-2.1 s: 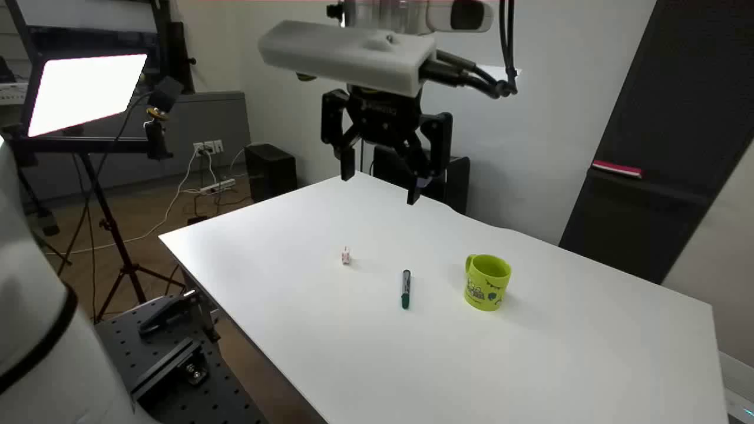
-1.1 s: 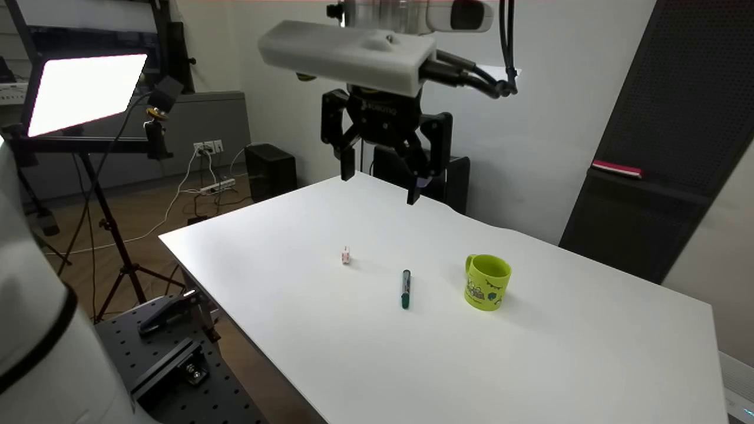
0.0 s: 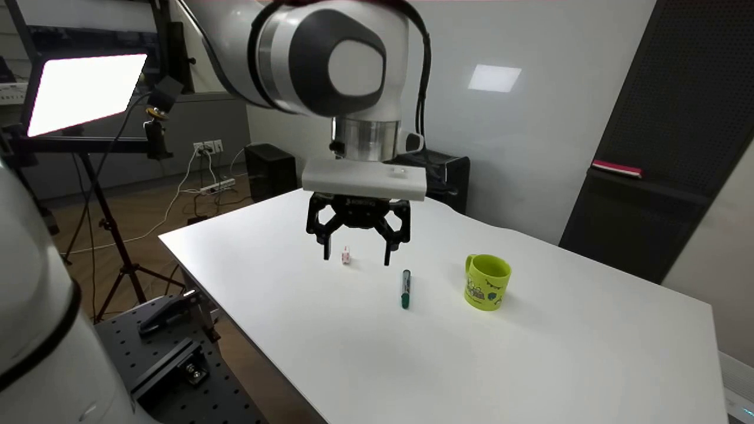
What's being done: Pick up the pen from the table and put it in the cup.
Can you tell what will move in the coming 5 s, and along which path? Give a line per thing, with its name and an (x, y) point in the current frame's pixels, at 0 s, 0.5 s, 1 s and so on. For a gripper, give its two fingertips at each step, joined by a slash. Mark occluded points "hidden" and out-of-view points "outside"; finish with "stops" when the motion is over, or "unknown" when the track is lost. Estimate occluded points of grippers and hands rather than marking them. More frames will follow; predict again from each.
gripper: (385, 261)/(331, 256) (390, 281)/(344, 283) (425, 291)/(381, 292) (422, 308)/(383, 298) (416, 290)/(380, 281) (407, 293)/(369, 288) (420, 304)/(381, 301) (423, 306)/(384, 303) (425, 305)/(386, 302) (427, 307)/(389, 302) (422, 303)/(397, 300)

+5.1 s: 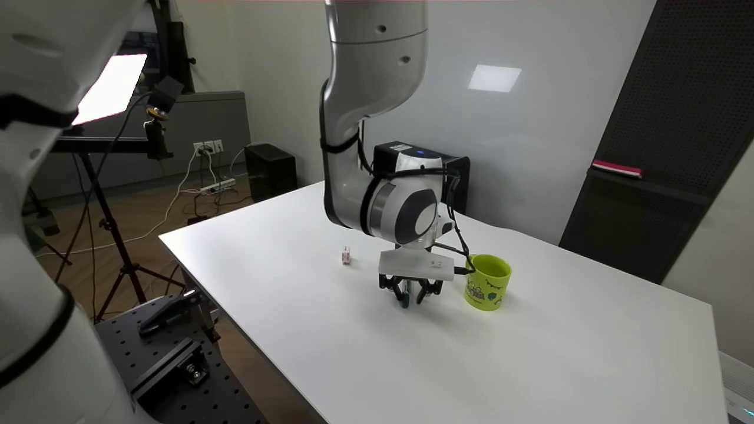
green-capped marker pen: (405, 289) (412, 290) (421, 291) (430, 279) (439, 266) (455, 265) (471, 267) (479, 264) (486, 267) (489, 275) (481, 264)
gripper: (420, 302)/(399, 300) (418, 303)/(408, 302) (423, 304)/(413, 302) (426, 296)/(416, 293) (439, 279)/(428, 276) (452, 277)/(440, 273) (467, 280)/(456, 276) (476, 270)/(465, 266) (484, 282)/(473, 278) (487, 290)/(476, 286) (474, 272)/(465, 267)

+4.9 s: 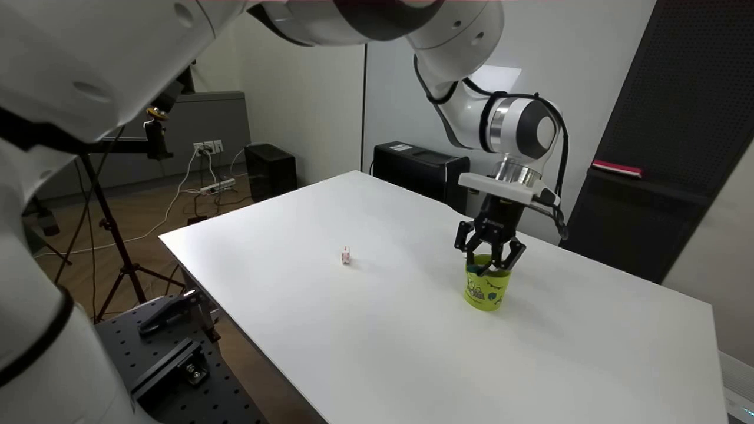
green-capped marker pen: (483, 269) (475, 252) (484, 260) (486, 269) (482, 269) (485, 267) (487, 271) (487, 271) (487, 270) (485, 276) (484, 281)
gripper: (479, 281)/(469, 276) (467, 258)/(458, 253) (476, 269)/(468, 262) (479, 281)/(470, 274) (473, 280)/(465, 273) (475, 275)/(467, 268) (481, 284)/(473, 277) (482, 285)/(473, 277) (481, 270)/(473, 262) (491, 272)/(470, 253) (516, 240)/(479, 222)

